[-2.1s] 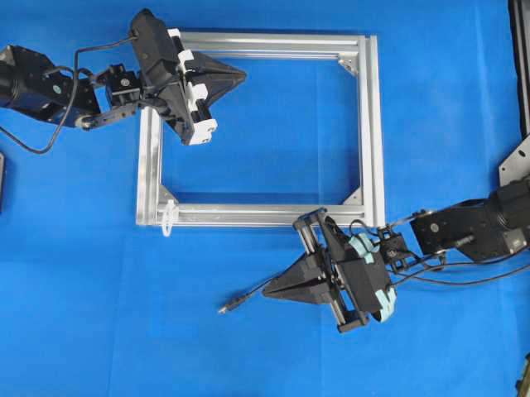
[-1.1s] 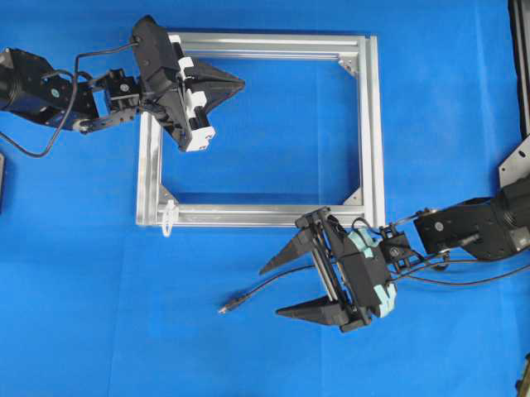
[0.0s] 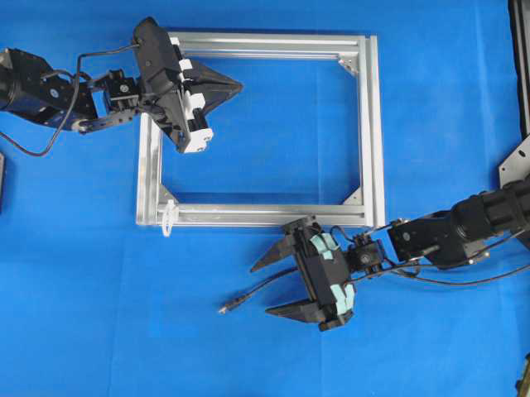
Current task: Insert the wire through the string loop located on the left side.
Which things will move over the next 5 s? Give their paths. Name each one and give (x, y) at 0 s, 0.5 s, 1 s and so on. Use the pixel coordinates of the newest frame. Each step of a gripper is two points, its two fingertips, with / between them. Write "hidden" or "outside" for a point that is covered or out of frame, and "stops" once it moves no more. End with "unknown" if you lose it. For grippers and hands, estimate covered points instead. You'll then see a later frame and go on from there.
black wire with plug: (371, 273) (371, 273) (371, 271) (370, 269) (370, 269) (370, 269) (370, 264) (369, 242) (366, 225) (358, 227) (348, 235)
robot's right gripper: (269, 318)/(255, 274) (257, 290)/(256, 289) (259, 289)/(259, 287) (261, 285)/(260, 284) (261, 285)/(261, 284) (261, 285)/(261, 284) (261, 285)/(261, 284) (254, 238)/(254, 237) (255, 210)/(255, 209) (237, 210)/(237, 209) (216, 212)/(216, 211)

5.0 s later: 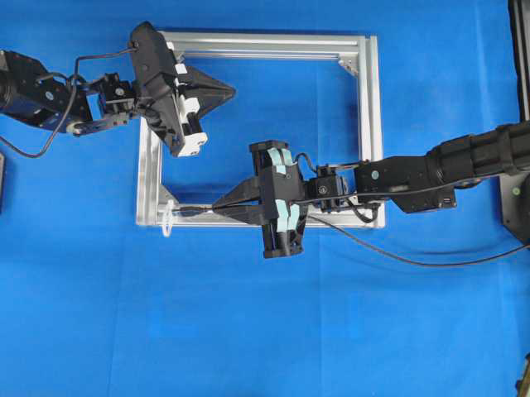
black wire with plug: (348, 235) (348, 235) (348, 235) (348, 235) (345, 236) (327, 245) stops
robot's left gripper: (235, 91)/(236, 94) (235, 91)/(236, 94) (234, 90)/(236, 93) (234, 90)/(235, 93) (235, 91)/(236, 94) (234, 90)/(235, 93) (235, 91)/(236, 94) (190, 96)/(191, 99) (140, 104)/(141, 107) (146, 151)/(147, 154) (147, 208)/(146, 212)
robot's right gripper: (216, 212)/(216, 211) (216, 213)/(216, 212) (216, 213)/(216, 212) (216, 213)/(216, 212) (210, 214)/(210, 213) (172, 219)/(172, 218) stops

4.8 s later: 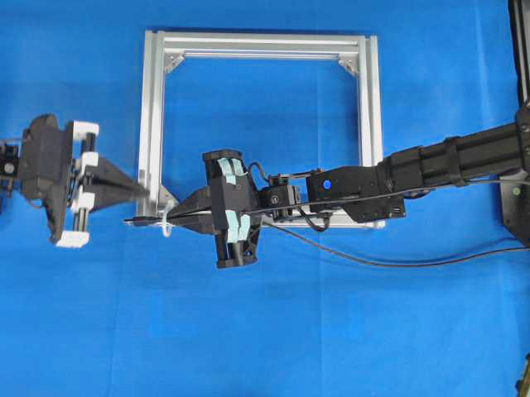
black wire with plug: (325, 247) (325, 247) (325, 247) (325, 247) (325, 247) (325, 247) (325, 249) (325, 251) (322, 252) (306, 255) (285, 253)
robot's left gripper: (146, 194)/(146, 197) (148, 210)/(147, 214) (152, 189)/(142, 243) (153, 195)/(143, 248) (159, 197)/(150, 249) (159, 197)/(150, 249) (155, 220)/(154, 227) (155, 220)/(154, 227) (154, 220)/(153, 227) (120, 211)/(118, 218) (78, 199)/(75, 207)
robot's right gripper: (169, 222)/(169, 220) (169, 222)/(169, 220) (169, 221)/(169, 220) (169, 222)/(169, 220) (169, 222)/(169, 220) (169, 221)/(169, 220) (169, 222)/(169, 221) (170, 223)/(170, 220) (174, 255)/(171, 200) (194, 251)/(192, 197) (194, 251)/(191, 197)

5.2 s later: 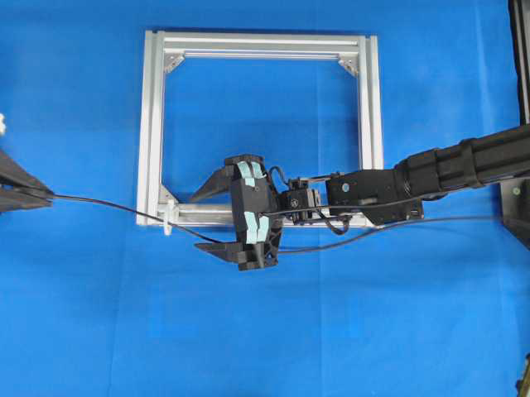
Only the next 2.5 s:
black wire with plug: (277, 251) (270, 251) (265, 252) (265, 258) (278, 260) (278, 260)
robot's left gripper: (50, 195)/(47, 203) (33, 183)/(30, 192) (33, 182)/(30, 191) (40, 162)/(25, 210) (43, 156)/(23, 217) (42, 156)/(23, 216)
robot's right gripper: (193, 251)/(191, 197) (193, 251)/(191, 197) (193, 251)/(191, 197) (193, 251)/(191, 197) (188, 250)/(186, 195) (179, 231)/(179, 170)

